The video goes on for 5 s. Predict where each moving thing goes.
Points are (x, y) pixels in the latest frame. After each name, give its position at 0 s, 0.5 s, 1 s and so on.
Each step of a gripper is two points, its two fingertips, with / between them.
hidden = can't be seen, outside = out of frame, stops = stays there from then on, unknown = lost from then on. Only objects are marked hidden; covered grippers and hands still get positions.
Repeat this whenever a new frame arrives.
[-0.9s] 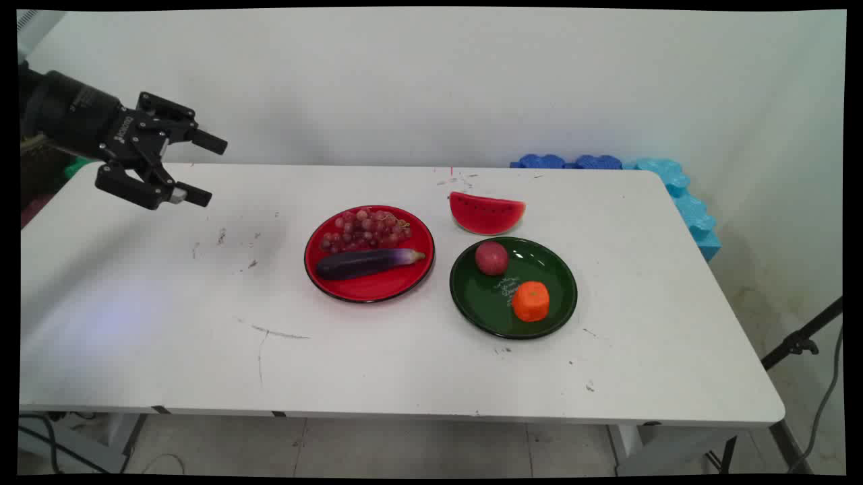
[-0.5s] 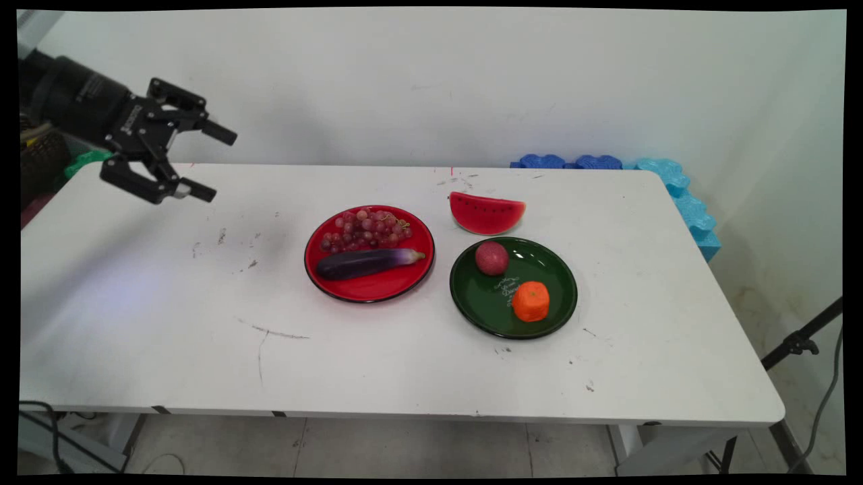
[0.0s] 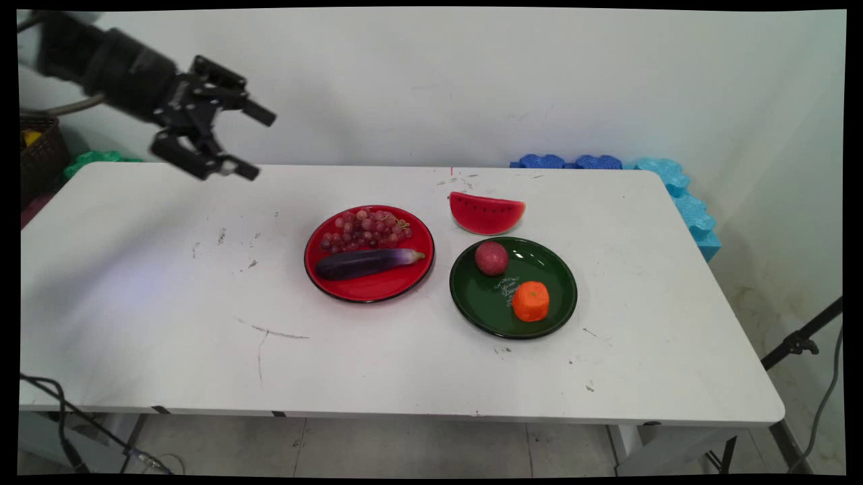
purple eggplant: (367, 264) (367, 264) (367, 264) (367, 265) (369, 268) (370, 271) (381, 269) (399, 264) (417, 259) (420, 296) (422, 340)
black robot gripper: (256, 174)/(272, 120) (323, 179)/(329, 131) (363, 216)/(363, 174) (371, 249)/(370, 212) (376, 264)/(373, 231) (381, 280)/(375, 250) (393, 285)/(387, 255) (412, 282)/(407, 249) (432, 278)/(427, 243) (434, 315)/(430, 282) (433, 359)/(429, 327)

